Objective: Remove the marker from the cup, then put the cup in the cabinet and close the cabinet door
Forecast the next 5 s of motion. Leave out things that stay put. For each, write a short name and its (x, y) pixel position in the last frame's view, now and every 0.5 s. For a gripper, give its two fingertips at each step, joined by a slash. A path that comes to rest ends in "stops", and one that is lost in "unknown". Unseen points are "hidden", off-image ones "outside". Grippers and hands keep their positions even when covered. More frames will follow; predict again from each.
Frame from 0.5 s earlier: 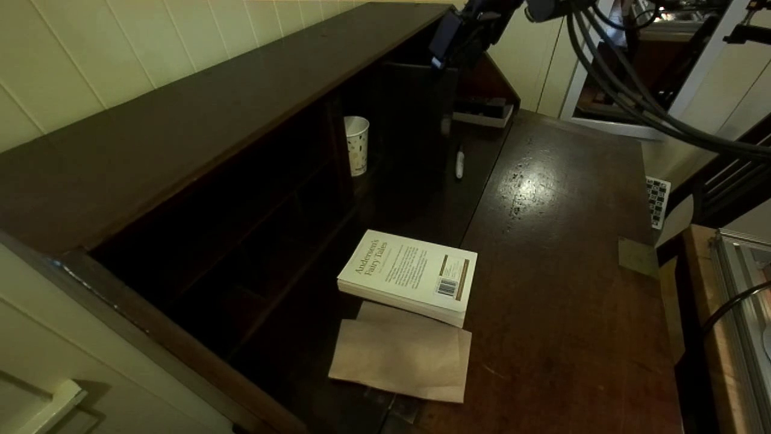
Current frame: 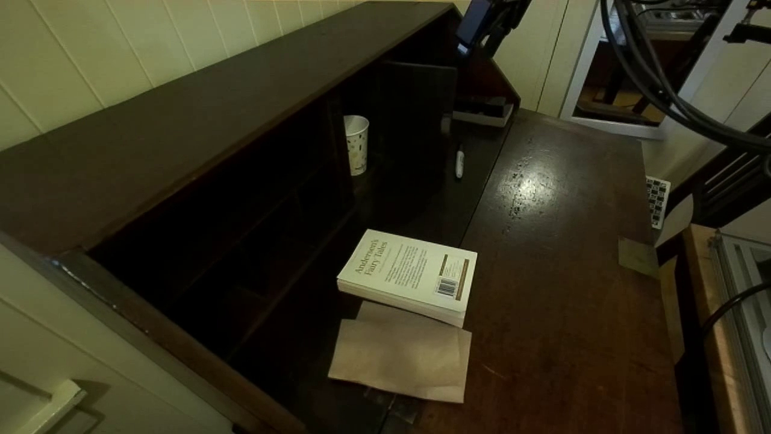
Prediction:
dark wooden cabinet door: (418, 122) (418, 122) (417, 122) (414, 123) (401, 127) (389, 130) (382, 131) stops
gripper: (486, 54)/(459, 66) (482, 64)/(458, 78) (467, 68)/(441, 80) (437, 78)/(409, 86) (413, 88)/(387, 95) (399, 98)/(377, 106) (389, 100)/(368, 106) (383, 101)/(357, 104) (379, 119)/(356, 121) (409, 115)/(393, 124) (438, 107)/(422, 122)

